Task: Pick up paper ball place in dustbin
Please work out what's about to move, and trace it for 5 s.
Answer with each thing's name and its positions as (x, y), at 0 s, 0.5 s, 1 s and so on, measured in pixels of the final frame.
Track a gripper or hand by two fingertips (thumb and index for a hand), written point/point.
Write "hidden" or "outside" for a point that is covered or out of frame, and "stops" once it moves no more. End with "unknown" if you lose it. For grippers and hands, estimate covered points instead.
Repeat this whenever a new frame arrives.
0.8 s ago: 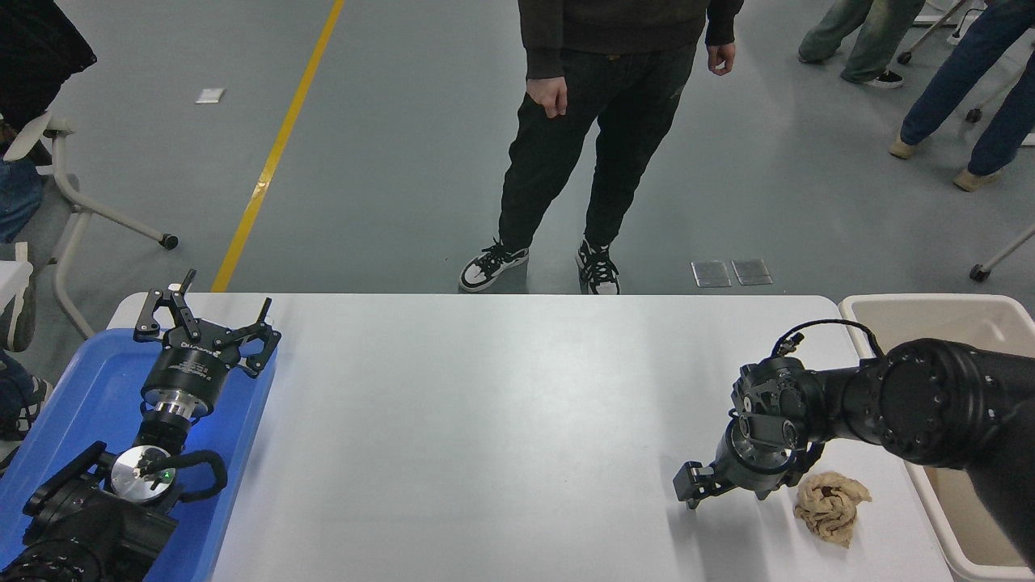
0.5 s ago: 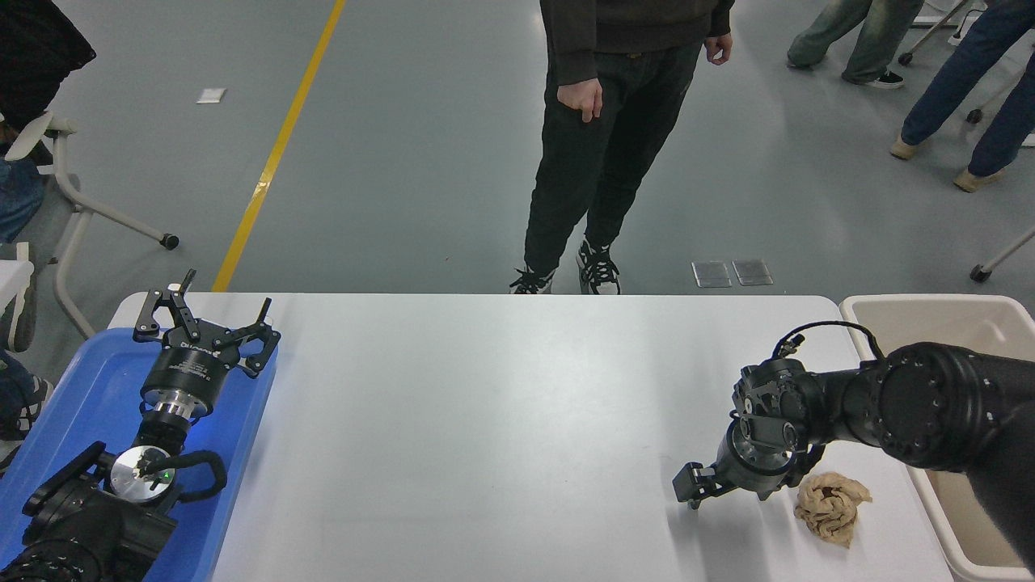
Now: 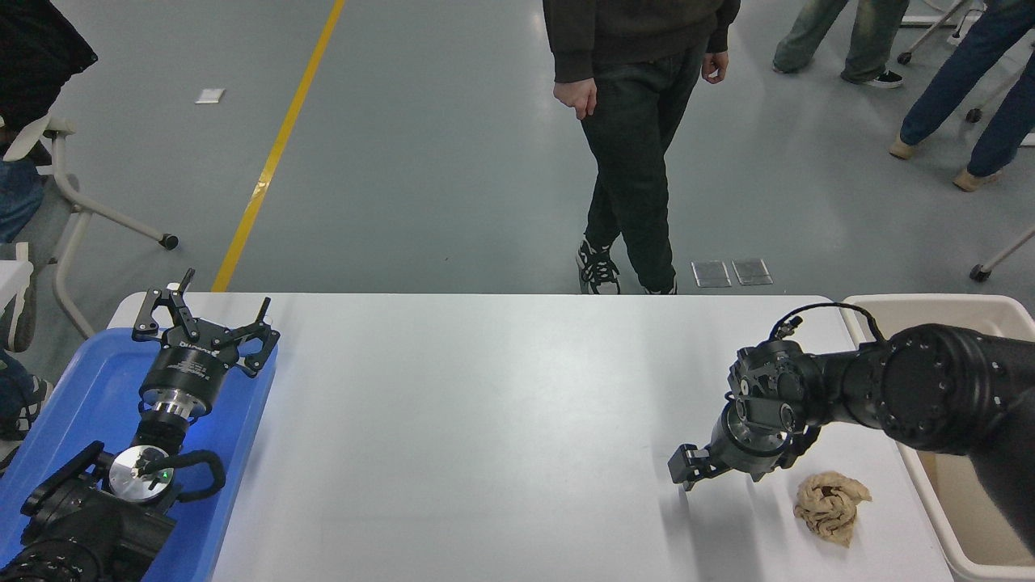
crumpled brown paper ball: (831, 506) (831, 506) (831, 506) (831, 506) (831, 506) (831, 506) (831, 506) (830, 508) (831, 510) (869, 475) (936, 389)
human hand on the left: (592, 112)/(581, 118) (608, 116)/(598, 122) (618, 119)/(608, 125) (603, 116)/(594, 123) (571, 110)/(561, 117) (590, 117)/(581, 123) (578, 112)/(569, 118) (575, 112)/(565, 118) (572, 112)/(562, 118) (534, 107)/(525, 111) (491, 105)/(481, 108)
robot's right gripper: (692, 484)/(755, 476) (658, 400)/(723, 389) (693, 327)/(774, 319) (797, 303)/(892, 297) (904, 350)/(1001, 345) (881, 439)/(965, 440) (832, 487)/(906, 489) (802, 491)/(872, 494) (817, 488)/(836, 489) (853, 478)/(853, 478) (920, 350)/(920, 350)

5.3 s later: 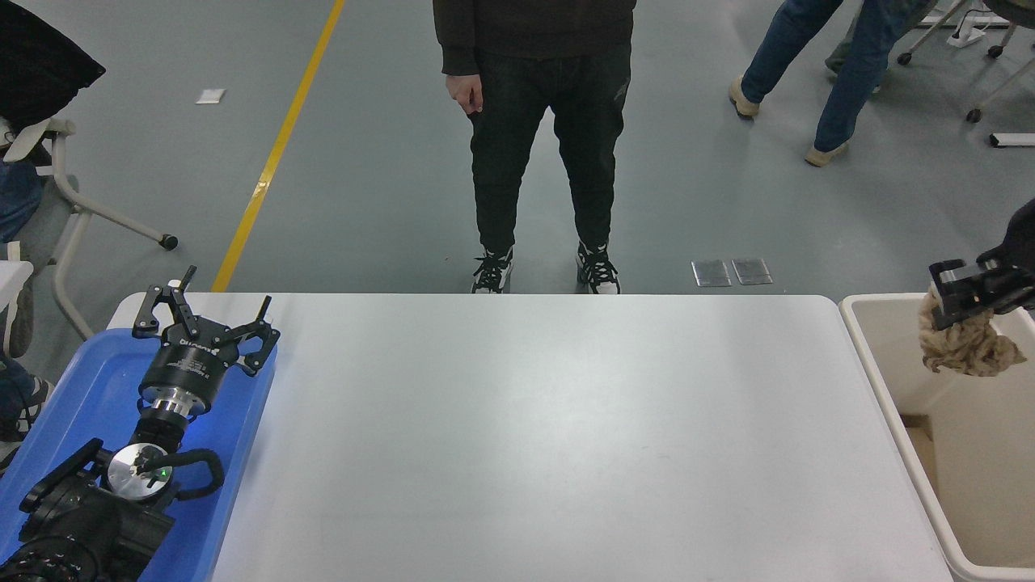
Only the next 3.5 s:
crumpled brown paper ball: (967, 339) (1024, 306) hidden (981, 416) (965, 425) hidden hidden hidden
robot's right gripper: (946, 312)/(946, 312) outside outside (987, 402)/(987, 402) (940, 399)/(1014, 430) (907, 360)/(982, 381) (813, 360)/(893, 366) (752, 374)/(837, 370)

